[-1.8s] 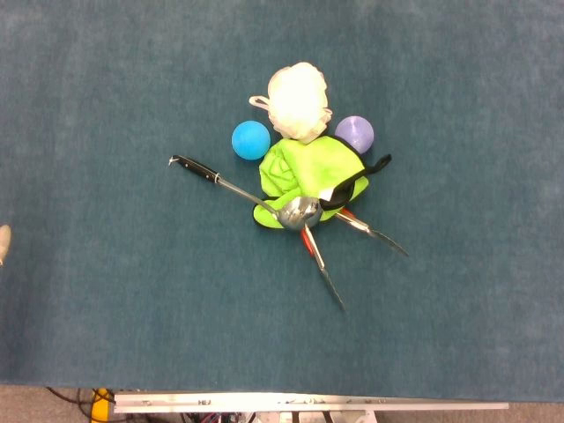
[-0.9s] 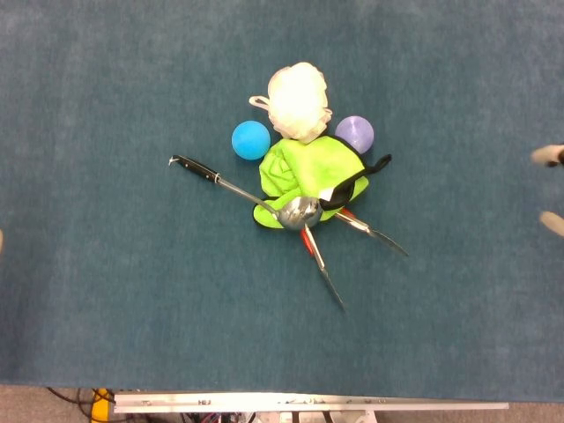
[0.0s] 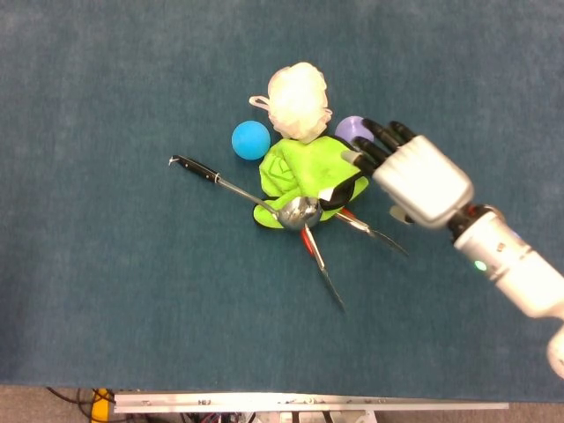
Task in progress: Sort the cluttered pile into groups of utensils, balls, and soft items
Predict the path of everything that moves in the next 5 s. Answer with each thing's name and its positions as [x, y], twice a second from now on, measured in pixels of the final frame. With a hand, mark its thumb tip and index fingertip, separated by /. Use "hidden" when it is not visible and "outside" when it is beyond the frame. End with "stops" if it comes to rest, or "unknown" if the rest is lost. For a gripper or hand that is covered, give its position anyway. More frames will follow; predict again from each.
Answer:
green cloth: [312, 179] [312, 179] [311, 179] [308, 182] [315, 187] [356, 167] [423, 131] [477, 129] [486, 158] [472, 180] [462, 193]
steel ladle with black handle: [252, 197] [252, 197] [252, 197] [249, 204] [213, 244] [212, 247] [210, 247] [206, 247] stops
purple ball: [354, 135] [354, 135] [355, 134] [356, 133] [354, 132] [359, 131] [366, 133] [369, 136] stops
right robot hand: [393, 211]/[344, 155] [353, 204]/[308, 155] [336, 194]/[306, 161] [337, 179]/[318, 143] [355, 168]/[338, 133] [422, 143]/[403, 103] [491, 106]/[483, 77] [546, 102]/[544, 75] [542, 133]/[538, 110] [518, 177]/[507, 150] [509, 213]/[484, 168]

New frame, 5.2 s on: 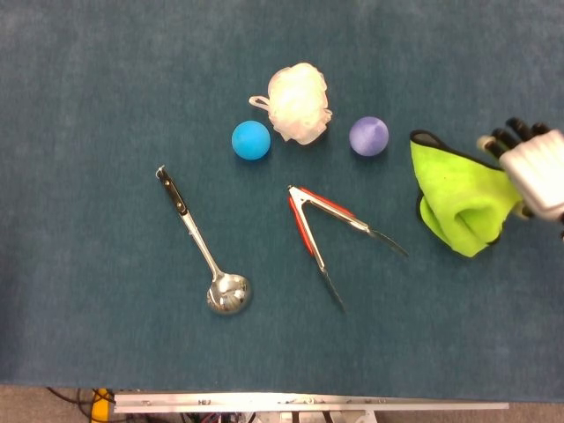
steel ladle with black handle: [204, 248] [204, 248] [204, 248] [204, 248] [204, 248] [204, 248] [204, 248] [203, 248] [180, 254] [153, 262] [160, 262]
left robot hand: outside outside outside [25, 239]/[30, 179] [105, 250]/[130, 202] [158, 254]/[193, 215] [168, 266]/[201, 234] [175, 270]/[208, 241] [166, 273]/[188, 251] [149, 266]/[168, 244] [166, 258]/[193, 228]
right robot hand: [516, 207]/[480, 143] [507, 171]/[482, 102] [475, 176]/[448, 107] [493, 194]/[466, 120] [519, 206]/[495, 130] [536, 212]/[518, 136] [546, 213]/[530, 137] [553, 214]/[539, 137] stops

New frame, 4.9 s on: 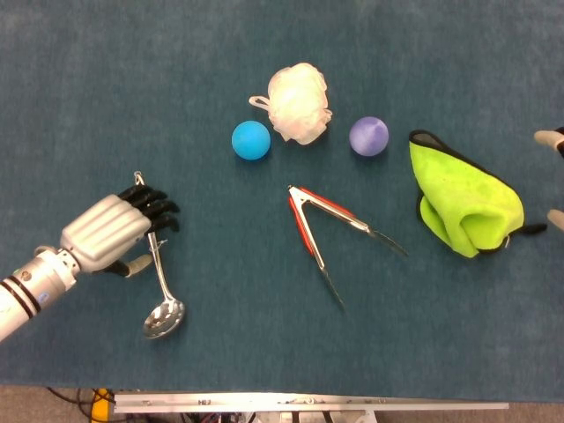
red and steel tongs: [331, 231] [331, 231] [331, 231] [331, 231] [331, 231] [331, 231] [318, 234] [295, 232] [256, 228] [199, 238] [167, 241]
left robot hand: [150, 258]/[175, 228] [210, 258]/[241, 229] [251, 256]/[283, 229] [283, 258]/[317, 232] [294, 263]/[327, 240] [291, 264]/[322, 244] [288, 264]/[311, 250] [271, 256]/[288, 241] [233, 245]/[249, 228] [169, 247]/[188, 224] [132, 241]/[163, 201]
right robot hand: [550, 213]/[538, 136] [556, 212]/[545, 134] [562, 211]/[554, 132] outside outside outside outside outside outside outside outside

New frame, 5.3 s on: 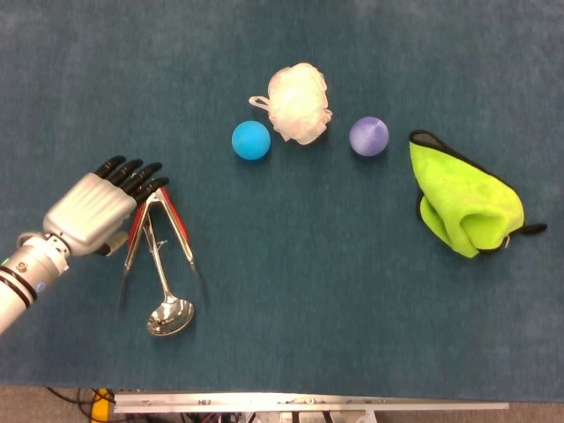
pale pink bath pouf: [298, 103] [298, 103] [298, 103] [298, 103] [298, 103] [298, 103] [298, 104] [297, 108] [304, 115] [329, 123] [391, 176]
left robot hand: [125, 235]/[166, 181] [128, 199]/[162, 137] [120, 187]/[144, 117] [83, 197]/[102, 124] [47, 217]/[60, 141] [25, 234]/[34, 159] [12, 242]/[18, 165] [4, 248]/[7, 170] [6, 251]/[9, 173] [21, 247]/[28, 171] [45, 241]/[57, 167]
right robot hand: outside outside [555, 202]/[545, 123] [483, 170]/[458, 95] [388, 162]/[351, 88] [339, 152]/[304, 77] [322, 144]/[289, 72] [315, 140]/[291, 84] [322, 134]/[305, 92] [357, 142]/[338, 105] [427, 194]/[401, 160]

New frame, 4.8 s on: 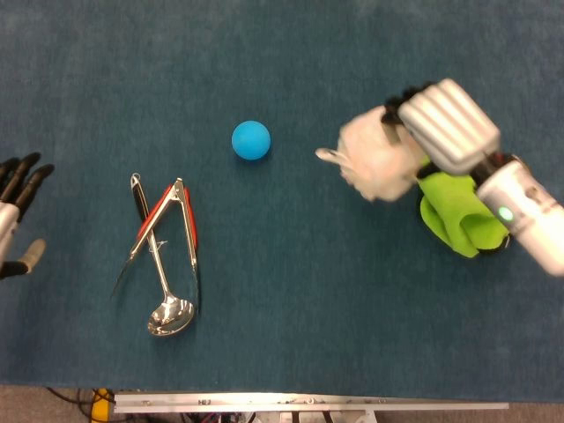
pale pink bath pouf: [382, 153] [411, 221] [449, 260] [412, 293] [388, 317] [375, 326] stops
purple ball: hidden [369, 137] [369, 137] [369, 137] [369, 137] [369, 137] [369, 137] [370, 138] [360, 139] [336, 139] [315, 139]
left robot hand: [41, 241]/[51, 167] [54, 240]/[68, 167] [66, 241]/[83, 170] [63, 240]/[79, 167] [62, 240]/[77, 167] [57, 242]/[71, 169] [48, 245]/[62, 171] [35, 248]/[45, 173] [29, 250]/[37, 174] [22, 253]/[29, 176] [10, 257]/[15, 179]
right robot hand: [416, 174]/[391, 137] [450, 236]/[421, 206] [489, 273]/[461, 241] [475, 268]/[415, 204] [465, 215]/[420, 143] [440, 180]/[403, 109] [404, 167]/[367, 100] [379, 164]/[346, 106] [365, 163]/[337, 113] [339, 162]/[313, 111] [317, 163]/[292, 110]

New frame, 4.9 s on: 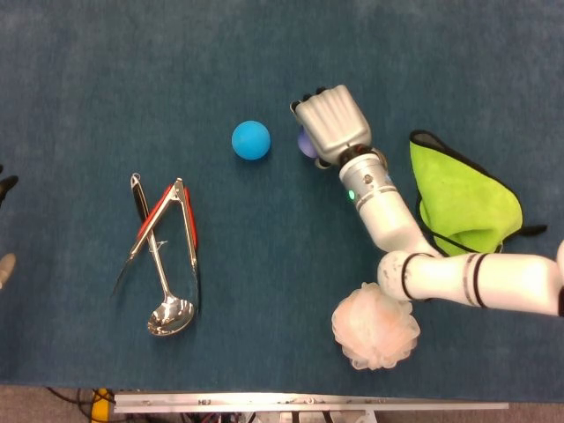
pale pink bath pouf: [375, 326] [375, 326] [375, 326] [375, 326] [375, 326] [375, 326] [375, 326] [375, 326] [373, 323] [390, 296] [428, 275]
purple ball: [316, 139] [310, 140] [303, 135] [300, 139] [298, 143] stops
left robot hand: [11, 256]/[16, 179] [8, 258]/[13, 180] [7, 258]/[12, 181] [11, 257]/[16, 180] [24, 254]/[31, 178] [32, 253]/[41, 177] [30, 257]/[38, 181] [36, 261]/[47, 185] [40, 264]/[50, 189] [44, 264]/[55, 189] [58, 263]/[72, 188]
right robot hand: [318, 163]/[293, 110] [312, 164]/[286, 110] [305, 162]/[277, 102] [312, 153]/[281, 88] [352, 172]/[311, 110] [390, 233]/[336, 183] [391, 287]/[334, 251] [397, 324]/[339, 296] [388, 328]/[332, 303] [405, 302]/[373, 276] [447, 285]/[420, 256]

